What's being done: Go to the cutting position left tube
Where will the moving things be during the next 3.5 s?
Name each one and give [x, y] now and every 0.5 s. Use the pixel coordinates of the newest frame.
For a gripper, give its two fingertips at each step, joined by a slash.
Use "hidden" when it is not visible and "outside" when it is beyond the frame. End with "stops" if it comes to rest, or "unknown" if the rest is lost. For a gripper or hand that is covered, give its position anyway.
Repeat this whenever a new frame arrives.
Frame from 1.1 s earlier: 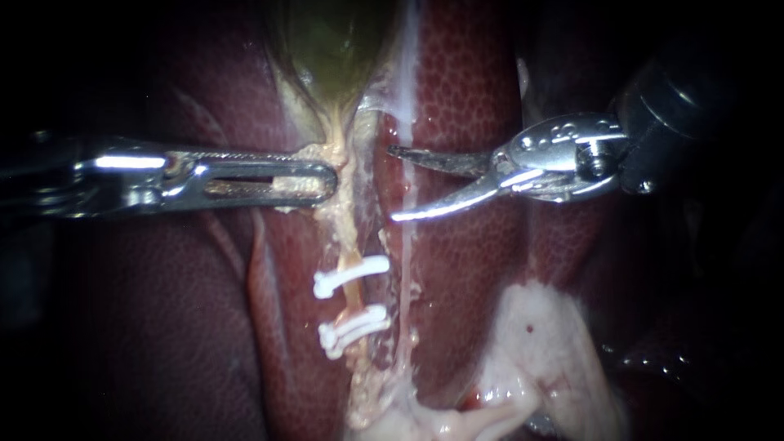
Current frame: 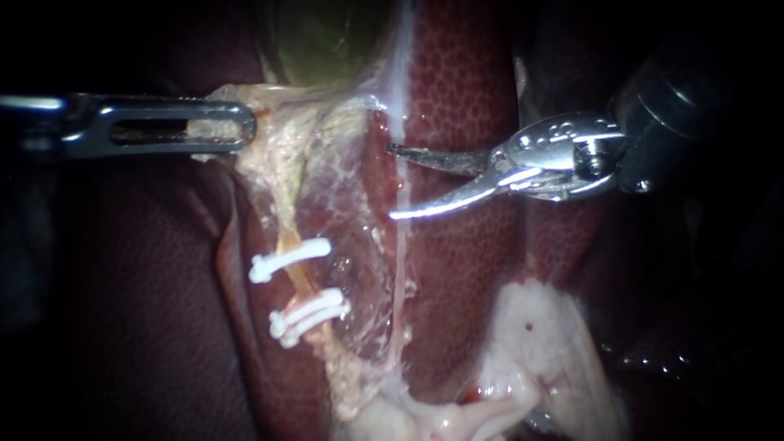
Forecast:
white surgical clip: [289, 257] [284, 255] [284, 255] [281, 256] [275, 259] stops
right gripper: [388, 149]/[391, 216] [368, 169]/[372, 235] [334, 208]/[331, 269] [311, 241]/[300, 298] [297, 267]/[281, 324] [274, 271]/[259, 327] [248, 269]/[237, 324] [233, 268]/[224, 322]

